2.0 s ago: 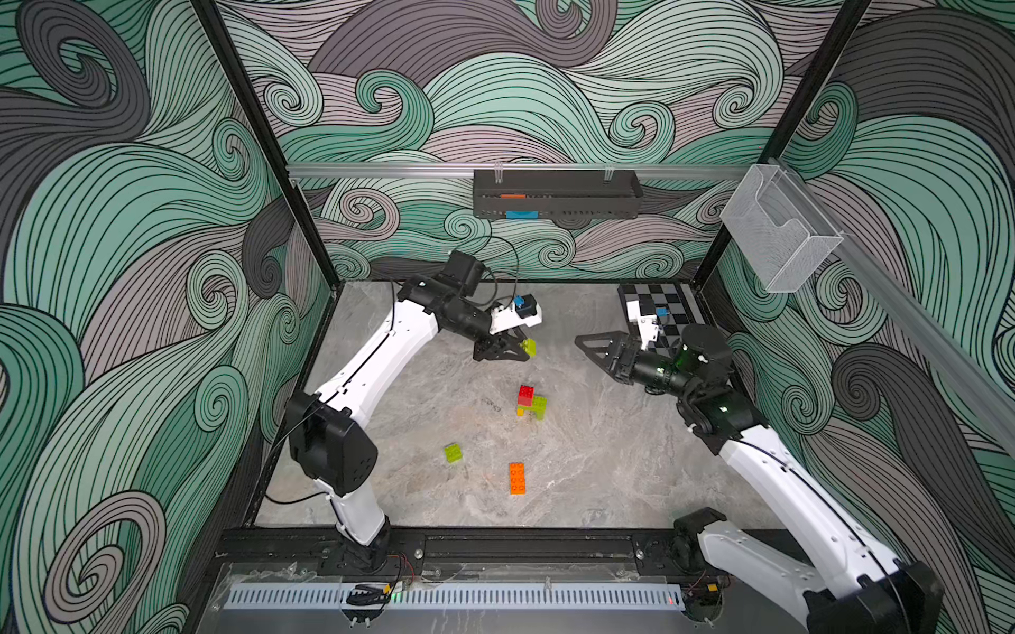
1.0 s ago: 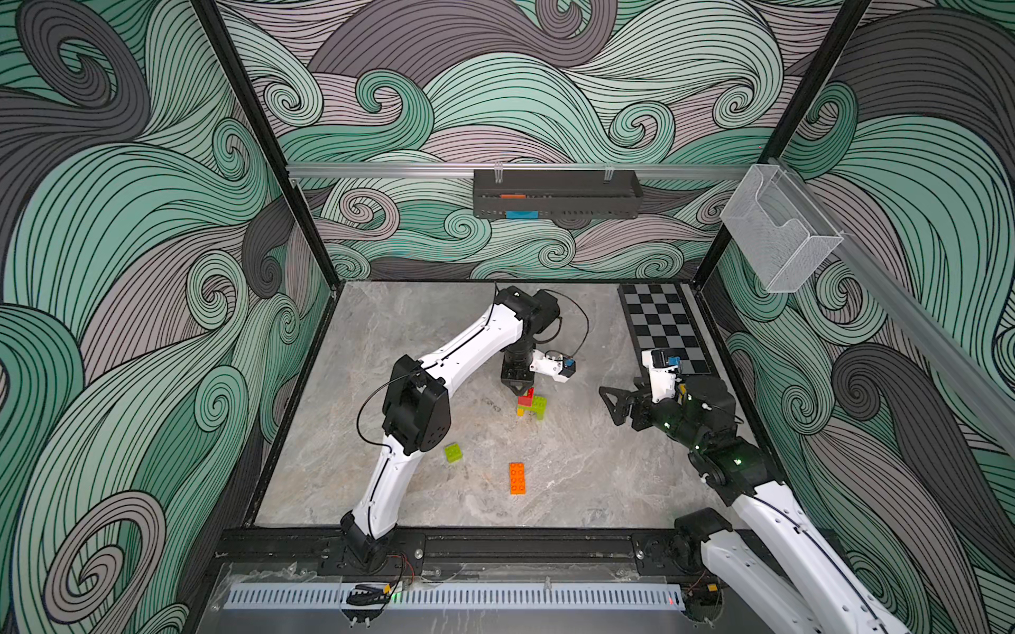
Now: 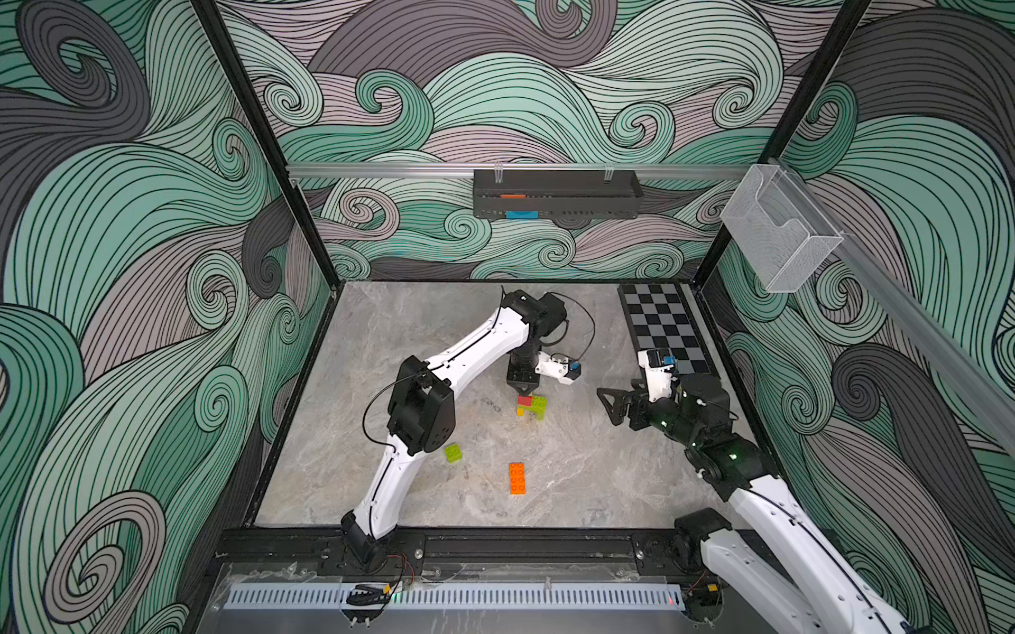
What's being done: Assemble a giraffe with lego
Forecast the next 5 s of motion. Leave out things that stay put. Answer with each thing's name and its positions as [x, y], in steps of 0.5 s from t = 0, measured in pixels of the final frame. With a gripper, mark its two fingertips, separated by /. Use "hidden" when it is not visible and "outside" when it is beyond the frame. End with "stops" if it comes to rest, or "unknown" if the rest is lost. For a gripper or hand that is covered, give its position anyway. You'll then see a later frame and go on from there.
long orange brick: [517, 477] [517, 477] [517, 477] hidden hidden hidden hidden [519, 471] [516, 444] [519, 406] [516, 392]
robot's left gripper: [526, 382]/[524, 394] [526, 383]/[523, 395] [527, 385]/[524, 397] [529, 371]/[523, 406] [460, 325]/[477, 368] [416, 384]/[445, 410] [417, 374]/[447, 396] [419, 374]/[448, 396] [424, 373]/[453, 387] [476, 382]/[493, 389] [514, 381]/[521, 380]
robot's right gripper: [598, 391]/[631, 382] [598, 391]/[631, 383] [597, 391]/[630, 383] [603, 389]/[637, 381] [552, 453]/[583, 439] [505, 477]/[537, 453] [514, 490]/[537, 473] [525, 481]/[536, 473] [523, 466]/[531, 455] [526, 416]/[531, 402] [522, 401]/[527, 389]

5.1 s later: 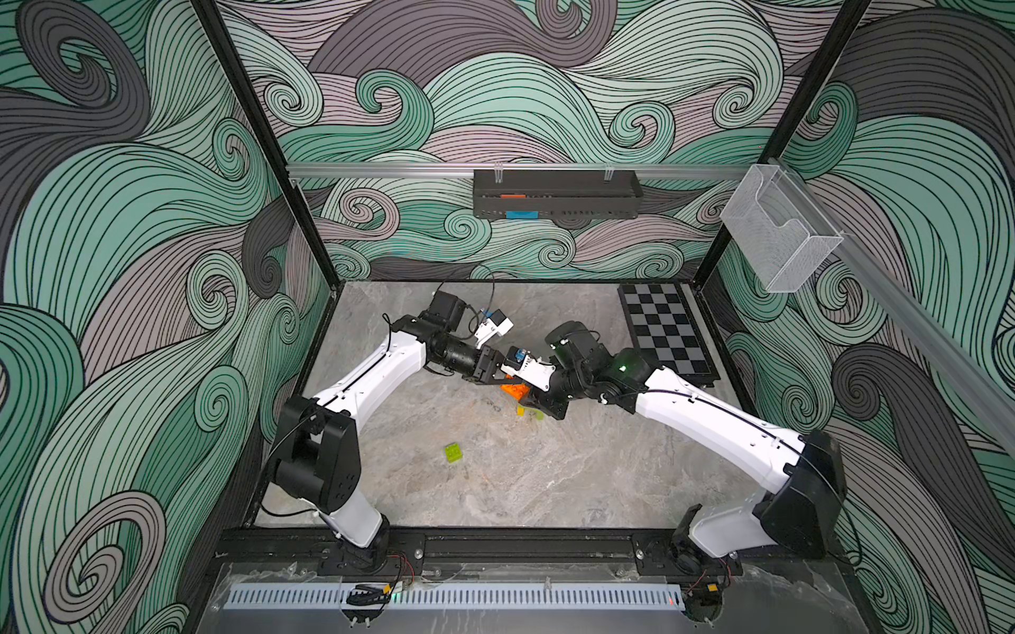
robot's left gripper: [516, 382]/[522, 381] [520, 379]/[522, 377] [508, 373]/[510, 370] [513, 360]/[514, 357] [522, 377]/[524, 373] [522, 380]/[523, 376] [521, 382]/[523, 378] [514, 392]/[522, 379] [511, 398]/[525, 386] [484, 375]/[505, 379] [415, 368]/[448, 379]
robot's right gripper: [522, 401]/[527, 388] [526, 398]/[534, 379] [550, 382]/[566, 375] [533, 382]/[548, 382] [531, 382]/[545, 384] [530, 383]/[543, 385] [529, 382]/[540, 384] [529, 382]/[537, 383] [530, 380]/[534, 381] [532, 381]/[543, 383] [519, 382]/[536, 378]

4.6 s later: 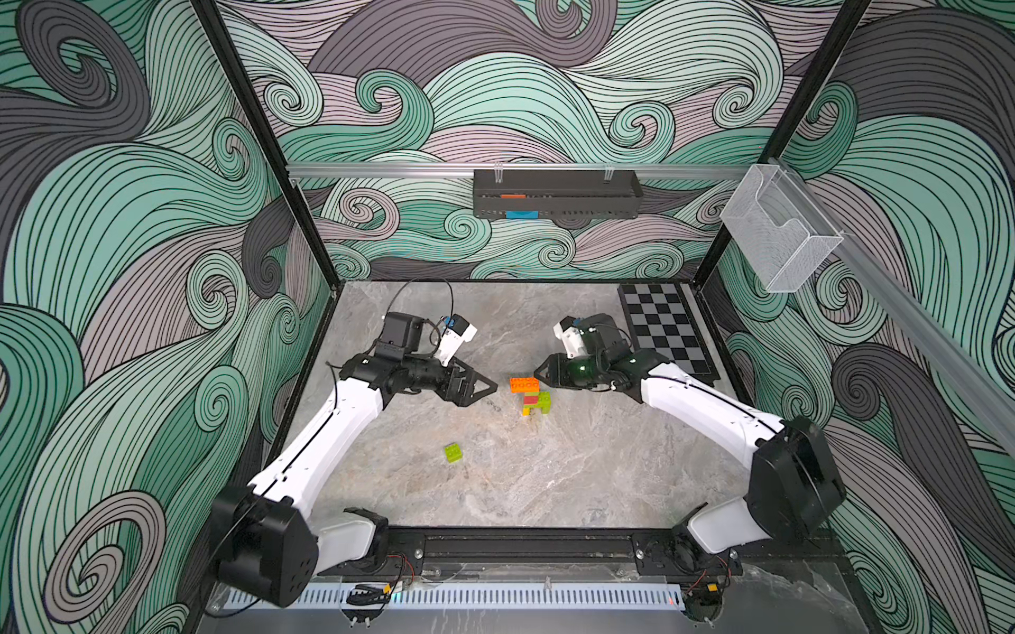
lime green square brick: [454, 452] [454, 452] [454, 452] hidden hidden hidden hidden hidden [533, 380] stops
robot's left gripper: [471, 371]/[494, 387] [390, 364]/[428, 368] [347, 365]/[391, 356] [345, 363]/[389, 354] [346, 363]/[390, 354] [352, 362]/[395, 354] [390, 360]/[428, 363] [412, 364]/[447, 373] stops
robot's right gripper: [535, 374]/[546, 376] [495, 402]/[515, 394] [453, 455]/[477, 437] [443, 463]/[464, 446] [453, 459]/[465, 450] [465, 446]/[477, 438] [525, 367]/[540, 364] [525, 383]/[540, 381] [527, 384]/[542, 382] stops

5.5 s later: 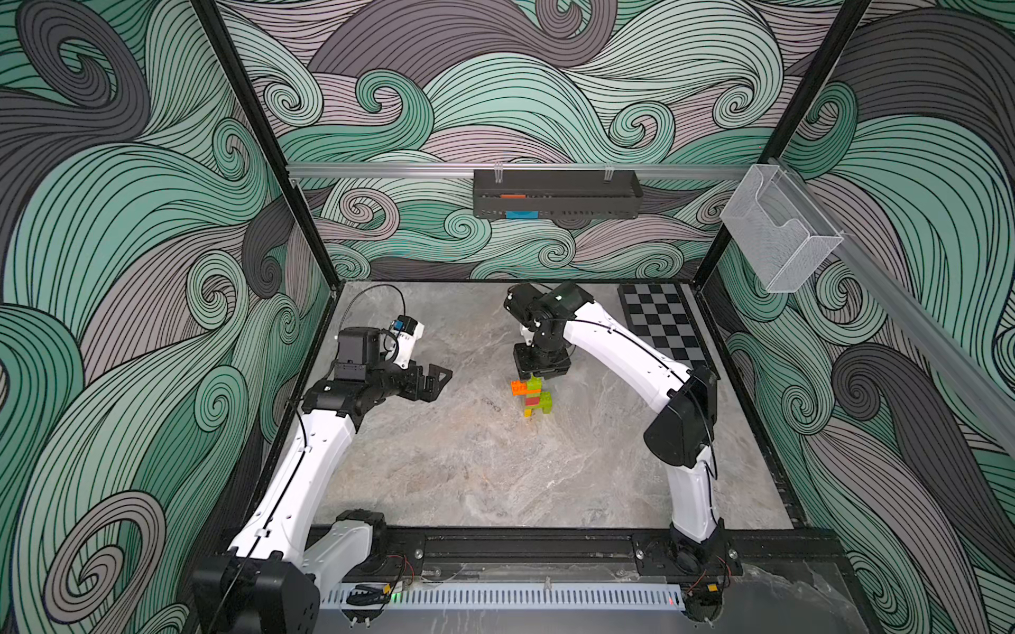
robot's left gripper: [416, 365]/[450, 375] [416, 365]/[450, 375] [416, 365]/[450, 375] [416, 365]/[450, 375] [416, 365]/[450, 374] [416, 365]/[450, 374] [416, 365]/[450, 375] [406, 363]/[443, 373] [392, 362]/[431, 369] [387, 360]/[424, 364] [385, 356]/[423, 359]
robot's right gripper: [523, 380]/[546, 377] [527, 379]/[544, 376] [531, 382]/[542, 380] [531, 382]/[541, 380] [532, 383]/[542, 381] [530, 384]/[542, 381] [528, 378]/[543, 374] [537, 351]/[557, 346] [581, 357]/[623, 350] [627, 377]/[669, 376] [624, 360]/[665, 359]

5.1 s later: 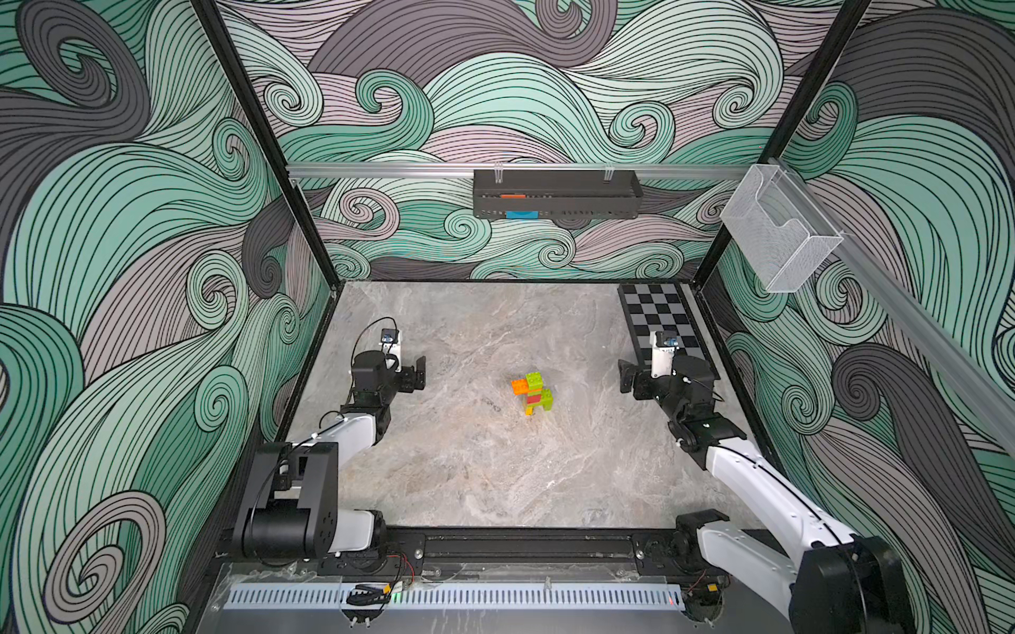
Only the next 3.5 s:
lime green square brick: [531, 393] [531, 392] [530, 390] [530, 388] [521, 375] [508, 361] stops
long orange brick: [525, 385] [525, 383] [524, 381] [523, 379] [515, 368] [501, 358] stops
lime green square brick: [534, 380] [534, 378] [532, 375] [531, 373] [521, 361] [504, 352] stops
red, green and yellow lego body: [538, 401] [538, 401] [538, 401] [538, 401] [532, 391] [525, 377] stops
robot's right gripper: [619, 362]/[658, 359] [546, 406]/[565, 383] [530, 391]/[541, 371] [530, 384]/[539, 369] [528, 371]/[538, 358] [565, 354]/[586, 342] [613, 368]/[652, 362] [625, 363]/[663, 362]

